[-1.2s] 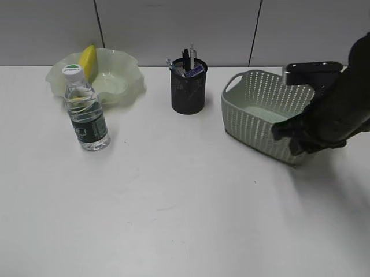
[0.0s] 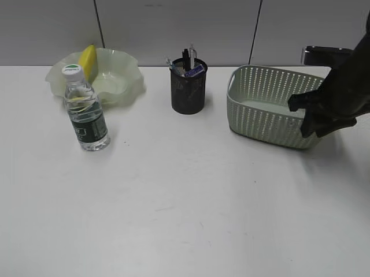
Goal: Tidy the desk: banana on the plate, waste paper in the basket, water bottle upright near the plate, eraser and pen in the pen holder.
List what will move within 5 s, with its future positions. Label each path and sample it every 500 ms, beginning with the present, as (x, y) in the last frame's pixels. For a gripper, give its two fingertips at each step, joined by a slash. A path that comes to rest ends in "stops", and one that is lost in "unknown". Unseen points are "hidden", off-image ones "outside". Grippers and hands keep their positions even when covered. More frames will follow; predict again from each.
pale green woven plastic basket: (279, 107) (283, 99) stops
robot's right gripper: (307, 134)/(321, 134) (315, 111)/(329, 110) (346, 85)/(362, 84) outside outside stops

